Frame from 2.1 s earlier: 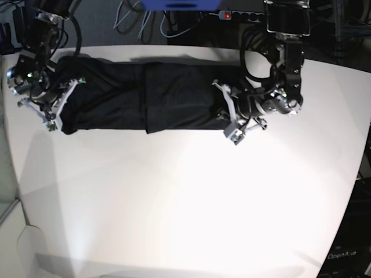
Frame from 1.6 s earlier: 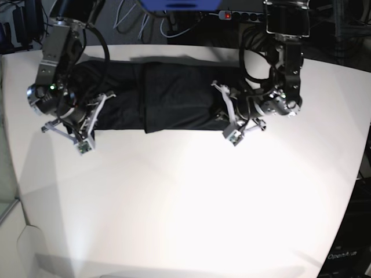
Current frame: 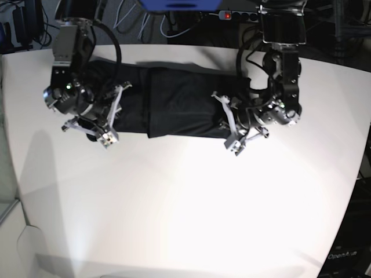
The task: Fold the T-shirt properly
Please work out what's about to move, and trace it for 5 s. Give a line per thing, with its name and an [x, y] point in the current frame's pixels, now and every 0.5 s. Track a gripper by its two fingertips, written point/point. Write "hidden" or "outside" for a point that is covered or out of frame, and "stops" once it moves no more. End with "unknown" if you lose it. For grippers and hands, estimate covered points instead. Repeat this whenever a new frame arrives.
black T-shirt: [165, 101] [165, 101] [165, 101] [165, 101] [165, 102] [165, 103] [165, 108] [164, 112] [163, 114] stops
robot's left gripper: [220, 122]/[220, 122] [220, 122]/[220, 122] [220, 122]/[220, 121] [220, 122]/[220, 122] [220, 122]/[220, 122] [220, 122]/[220, 122] [223, 126]/[223, 126] [224, 133]/[224, 133] stops
robot's right gripper: [119, 115]/[109, 121] [123, 108]/[114, 115] [116, 112]/[107, 118] [111, 112]/[102, 118] [114, 106]/[105, 111] [117, 110]/[116, 111] [107, 119]/[106, 120] [104, 127]/[102, 128] [95, 129]/[94, 130] stops

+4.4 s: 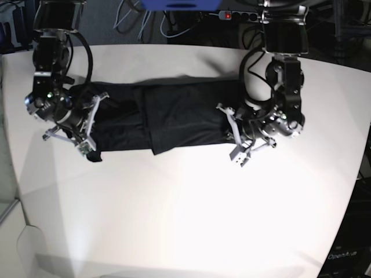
robot's left gripper: [226, 132]/[226, 132] [226, 132]/[226, 132] [226, 132]/[226, 132] [226, 132]/[226, 132] [226, 132]/[226, 132] [227, 132]/[227, 132] [243, 156]/[243, 156] [295, 119]/[295, 119] [295, 115]/[295, 115] stops
robot's right gripper: [95, 129]/[94, 130] [97, 127]/[92, 131] [96, 128]/[92, 131] [97, 125]/[93, 127] [95, 125]/[95, 125] [82, 137]/[82, 138] [98, 135]/[97, 136] [103, 134]/[101, 134] [100, 117]/[90, 125] [102, 116]/[90, 124] [107, 113]/[95, 121]

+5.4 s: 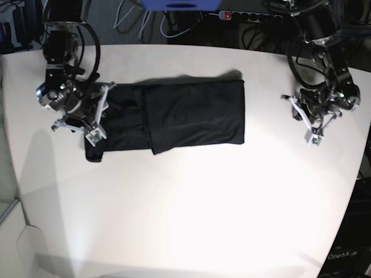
black T-shirt: [164, 115] [164, 115] [164, 115] [163, 115] [166, 116] [173, 115] [184, 116] [193, 113] [198, 112] [200, 112] [202, 112]
robot's left gripper: [294, 115]/[294, 115] [294, 115]/[294, 115] [294, 115]/[294, 115] [294, 115]/[294, 115] [295, 110]/[294, 110] [293, 107]/[293, 107] [292, 107]/[291, 107] [288, 107]/[288, 107] [282, 107]/[282, 107] stops
robot's right gripper: [107, 114]/[96, 122] [104, 118]/[93, 126] [99, 116]/[88, 124] [93, 121]/[92, 122] [95, 142]/[94, 142] [135, 137]/[133, 138] [167, 144]/[165, 144] [227, 119]/[226, 120] [241, 112]/[240, 113] [245, 117]/[244, 117] [249, 139]/[248, 140]

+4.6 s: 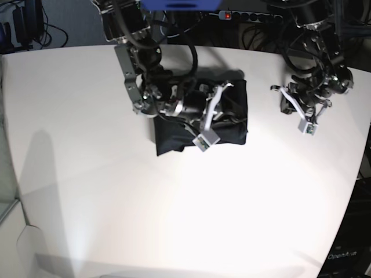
black T-shirt: [200, 112] [203, 112] [205, 111] [206, 110] [206, 110] [206, 110] [201, 113] [191, 119] [191, 119] [191, 119] [186, 119]
robot's left gripper: [281, 105]/[281, 105] [281, 105]/[281, 105] [281, 106]/[281, 106] [281, 105]/[281, 105] [283, 97]/[282, 97] [266, 87]/[266, 87] [250, 90]/[250, 90] [230, 131]/[230, 131] [275, 132]/[275, 132] [251, 116]/[251, 116] [225, 118]/[225, 118]
robot's right gripper: [245, 116]/[244, 117] [249, 140]/[248, 141] [246, 116]/[245, 117] [261, 96]/[255, 103] [265, 117]/[257, 125] [197, 159]/[194, 161] [146, 128]/[146, 128] [163, 97]/[162, 98] [154, 98]/[153, 98] [113, 133]/[112, 133] [126, 130]/[125, 131]

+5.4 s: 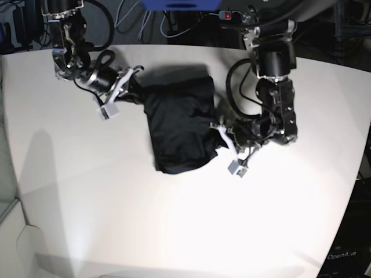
robot's left gripper: [213, 138]/[213, 138] [216, 150]/[216, 150] [308, 115]/[308, 115] [323, 77]/[323, 77] [337, 67]/[337, 67] [336, 67]/[336, 67] [335, 60]/[335, 60] [339, 45]/[339, 45] [288, 22]/[288, 22] [239, 20]/[239, 20] [249, 33]/[249, 33]
robot's right gripper: [149, 102]/[148, 103] [147, 91]/[146, 92] [111, 100]/[111, 101] [159, 123]/[158, 124] [188, 96]/[187, 96] [179, 94]/[178, 95] [173, 88]/[172, 89] [132, 53]/[131, 53] [106, 16]/[105, 16] [102, 12]/[101, 12] [90, 11]/[89, 11]

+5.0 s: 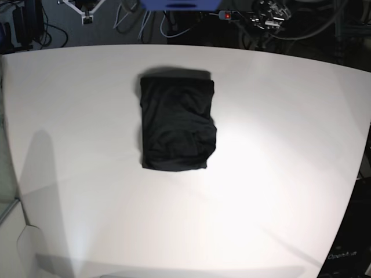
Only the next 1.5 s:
robot's left gripper: [249, 33]/[249, 33] [243, 27]/[243, 27] [245, 28]/[245, 28] [249, 29]/[249, 29]
robot's right gripper: [90, 11]/[89, 11] [88, 17]/[88, 17] [98, 14]/[97, 14] [104, 10]/[103, 10]

